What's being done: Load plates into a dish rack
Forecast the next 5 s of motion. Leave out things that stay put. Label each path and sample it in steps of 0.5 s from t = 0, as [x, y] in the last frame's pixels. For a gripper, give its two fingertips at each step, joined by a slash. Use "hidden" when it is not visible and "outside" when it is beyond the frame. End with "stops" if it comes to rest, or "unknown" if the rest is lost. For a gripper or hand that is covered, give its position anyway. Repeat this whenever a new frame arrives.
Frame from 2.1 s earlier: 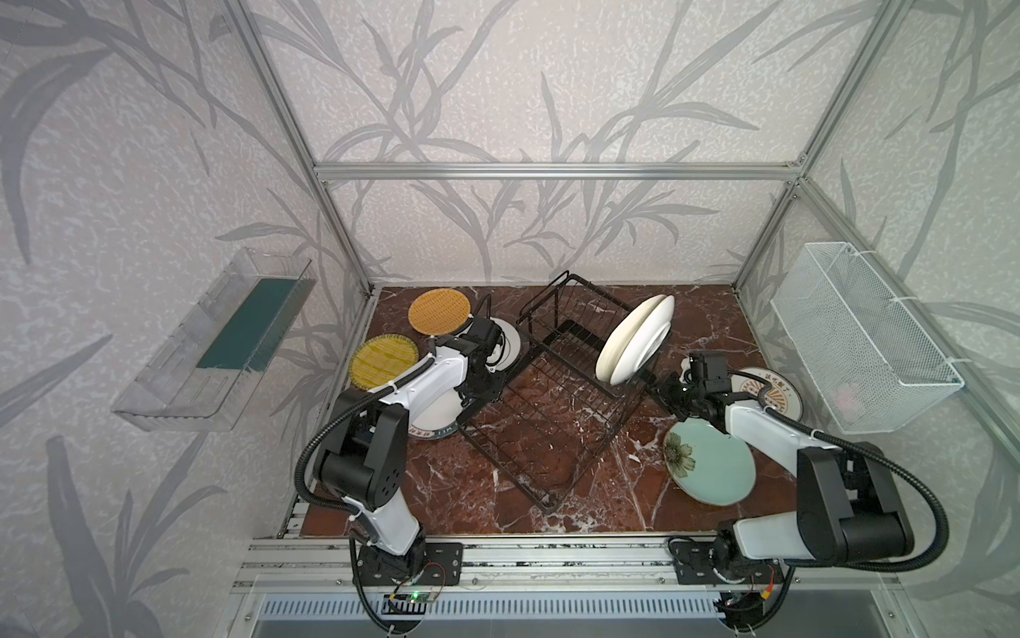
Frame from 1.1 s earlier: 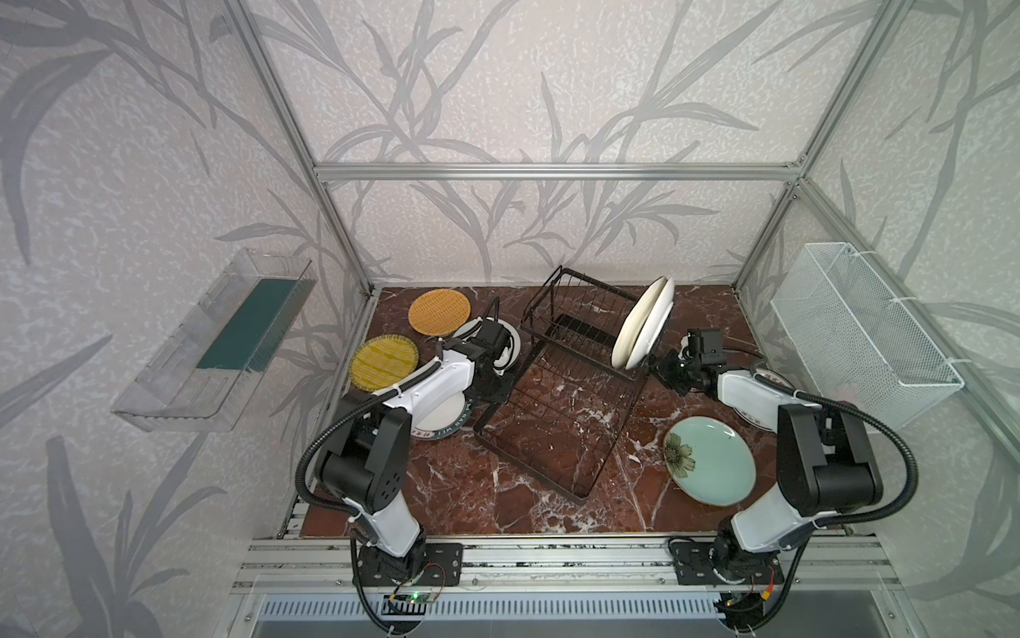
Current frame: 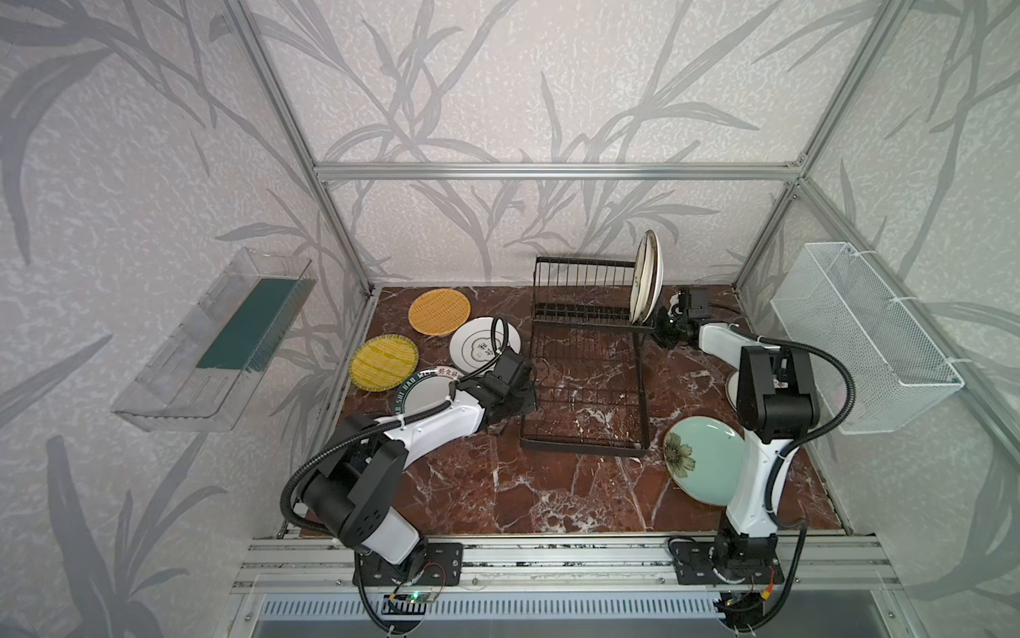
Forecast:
robot's left gripper: [526, 400]/[527, 399] [525, 400]/[527, 400] [512, 410]/[528, 407] [493, 371]/[529, 369] [592, 279]/[619, 281] [635, 274]/[650, 276] [644, 277]/[650, 277] [643, 271]/[646, 271] [643, 270]/[645, 270] [653, 275]/[655, 275] [656, 275]/[657, 275]
robot's right gripper: [635, 320]/[645, 331] [630, 314]/[641, 327] [635, 311]/[648, 327] [653, 301]/[669, 323] [678, 317]/[694, 345] [670, 342]/[681, 371] [669, 338]/[678, 367] stops

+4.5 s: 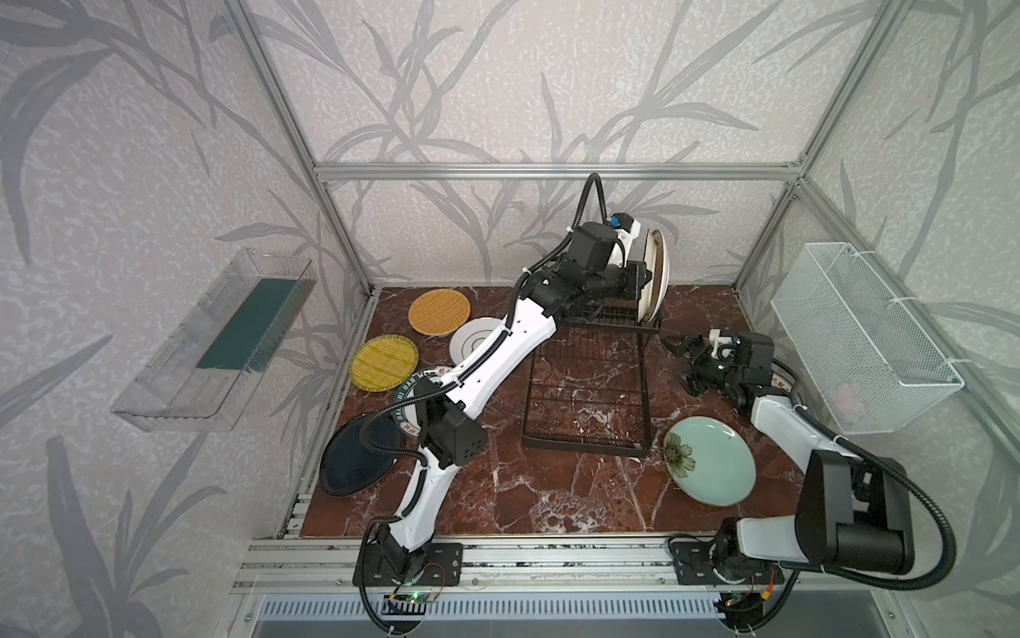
robot's left gripper: [653, 275]/[654, 275] [656, 275]/[657, 276] [656, 274]/[658, 274] [652, 270]/[653, 270] [650, 266]/[652, 266] [651, 271]/[653, 271] [653, 272]/[655, 272] [651, 273]/[653, 273] [646, 257]/[658, 257] [630, 245]/[658, 248] [506, 280]/[546, 276]
robot's right gripper: [662, 339]/[671, 368] [661, 336]/[670, 365] [660, 337]/[669, 366] [658, 337]/[668, 365] [656, 338]/[666, 367] [651, 339]/[662, 368] [645, 344]/[656, 373] [642, 341]/[654, 370] [642, 346]/[655, 375] [653, 345]/[670, 373] [701, 359]/[721, 391]

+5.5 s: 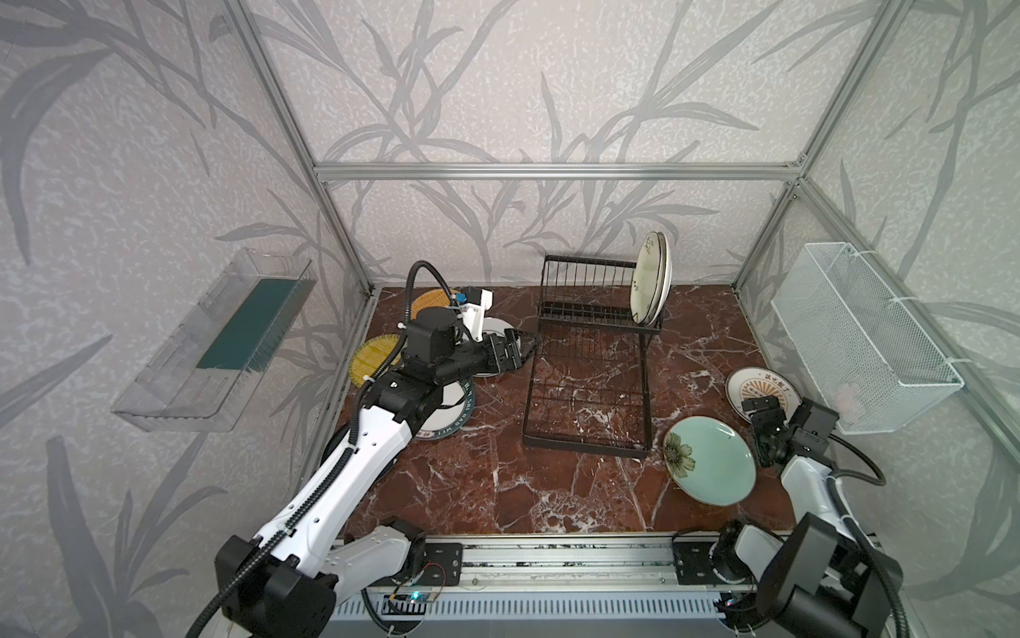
white plate with orange sunburst: [763, 399] [763, 399] [762, 392] [730, 376] [715, 360] [711, 365] [689, 380] [662, 386] [648, 385] [637, 381] [620, 378]
robot's left gripper: [510, 341]/[540, 338] [517, 341]/[545, 337] [514, 339]/[543, 334] [509, 340]/[539, 336] [503, 338]/[535, 337] [511, 342]/[546, 350] [561, 364]/[589, 403] [624, 399]/[635, 439] [639, 400]/[645, 428] [643, 398]/[646, 411] [638, 404]/[639, 408]
robot's right gripper: [748, 400]/[759, 440] [761, 408]/[765, 437] [756, 417]/[757, 424] [739, 401]/[740, 403] [726, 379]/[727, 381] [732, 383]/[733, 386] [706, 409]/[707, 411] [686, 400]/[688, 403] [674, 400]/[675, 403] [670, 398]/[671, 400] [655, 369]/[671, 397]

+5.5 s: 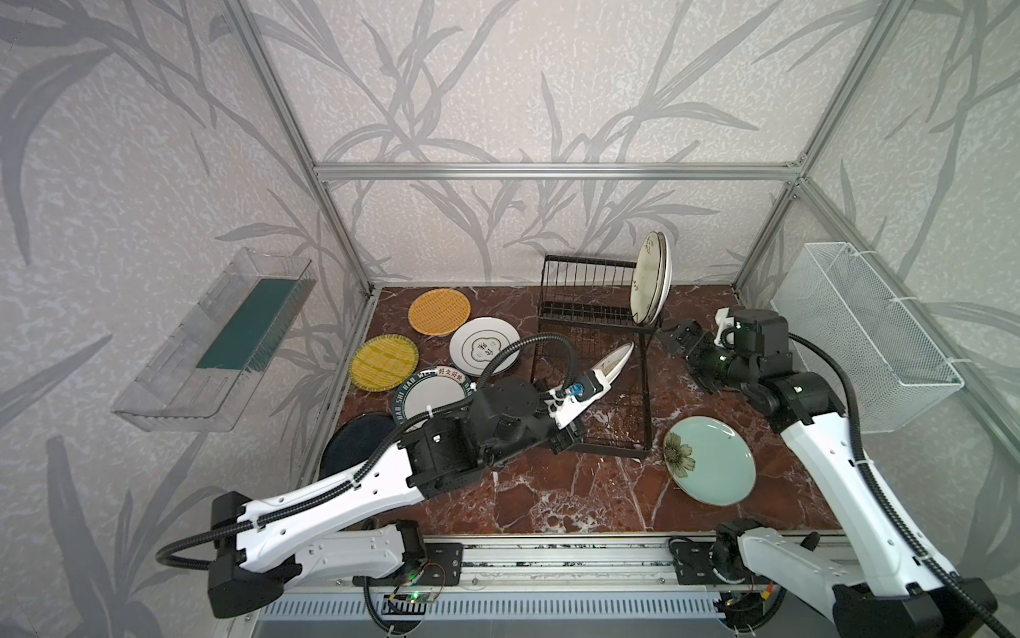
white plate with orange sunburst: [602, 375] [618, 279] [636, 265] [639, 268] [643, 272] stops
robot's left gripper: [596, 392]/[598, 396] [616, 299]/[619, 301] [641, 268]/[644, 269] [651, 261]/[654, 262] [648, 270]/[652, 270] [647, 271]/[651, 271] [649, 272]/[652, 272] [648, 281]/[651, 281] [651, 271]/[654, 271] [648, 267]/[652, 268] [645, 280]/[649, 280]
robot's right gripper: [656, 333]/[681, 363] [660, 320]/[686, 343] [670, 311]/[697, 332] [680, 318]/[709, 334] [680, 321]/[709, 336] [678, 322]/[708, 337] [676, 322]/[705, 338] [667, 322]/[697, 339] [661, 323]/[689, 341] stops

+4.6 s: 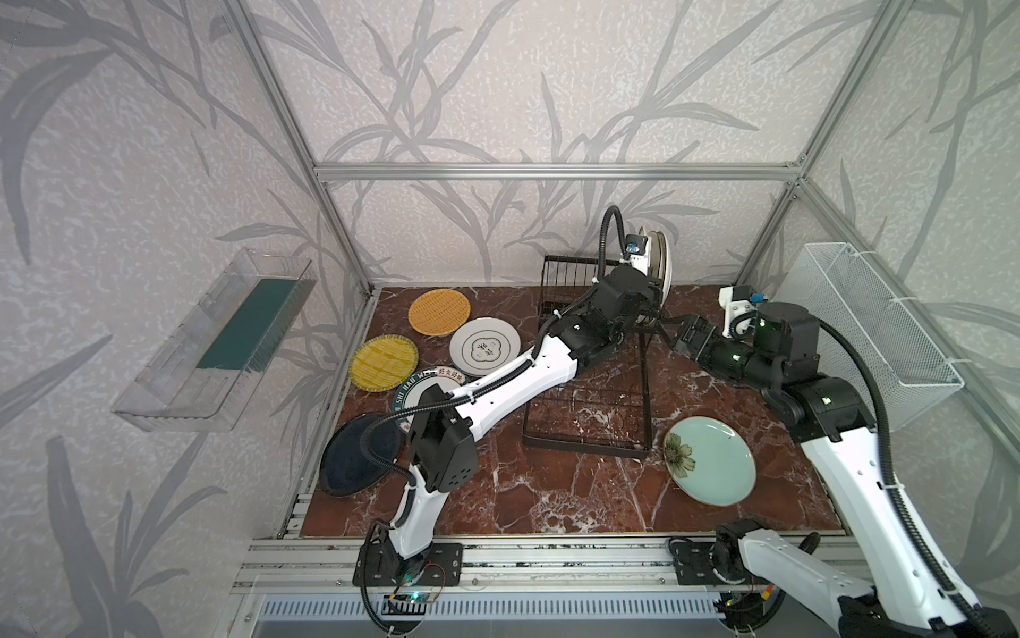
robot's left gripper: [649, 268]/[652, 269] [645, 278]/[648, 279] [643, 276]/[647, 277] [640, 273]/[653, 274] [617, 252]/[634, 252] [555, 286]/[600, 290] [538, 290]/[584, 293] [534, 298]/[580, 300] [525, 304]/[571, 309] [499, 348]/[541, 360] [512, 372]/[546, 380]
robot's right gripper: [656, 324]/[684, 343] [655, 324]/[683, 343] [654, 325]/[682, 344] [654, 325]/[682, 343] [653, 322]/[681, 339] [655, 312]/[680, 335] [663, 319]/[688, 344] [677, 323]/[704, 348] [683, 348]/[716, 371] [719, 417]/[757, 451] [734, 455]/[760, 501]

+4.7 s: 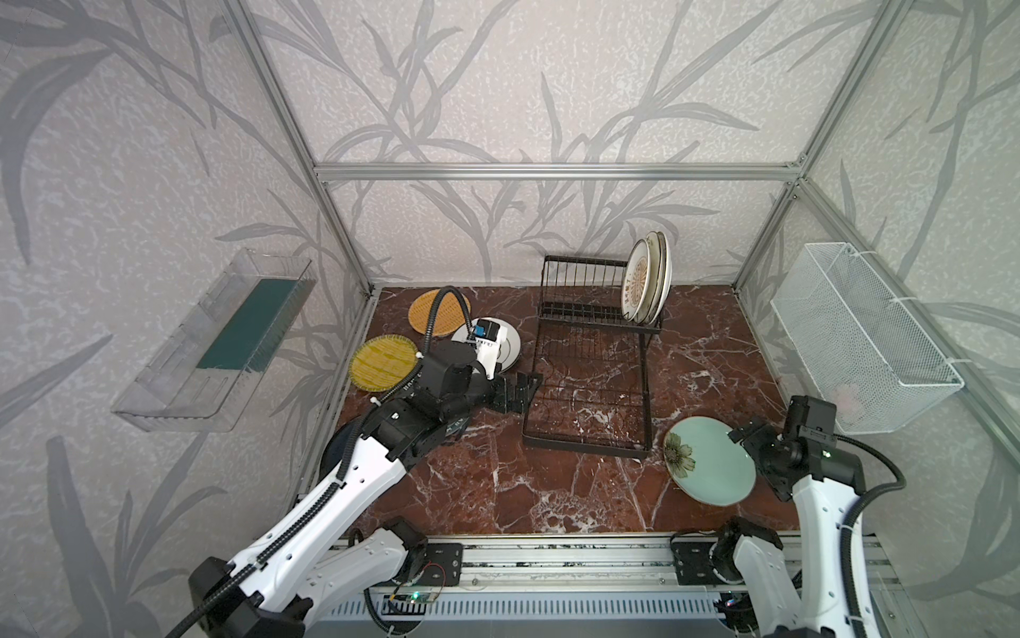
mint green flower plate: [709, 461] [709, 461] [704, 450] [690, 421] [690, 419] [690, 415] [689, 407] [689, 402] [697, 398] [701, 388] [701, 376]
robot's left gripper: [502, 366]/[541, 376] [511, 372]/[545, 380] [507, 368]/[540, 374] [504, 367]/[537, 372] [499, 364]/[531, 366] [501, 363]/[532, 365] [501, 363]/[532, 366] [499, 361]/[531, 364] [496, 358]/[529, 358] [512, 357]/[546, 367] [551, 363]/[584, 396]
robot's right gripper: [736, 434]/[769, 475] [728, 460]/[751, 506] [715, 444]/[730, 488] [716, 410]/[725, 447] [714, 425]/[720, 449] [711, 435]/[715, 447] [711, 437]/[712, 441] [713, 428]/[714, 431] [722, 422]/[722, 424] [733, 404]/[734, 407] [727, 399]/[727, 402]

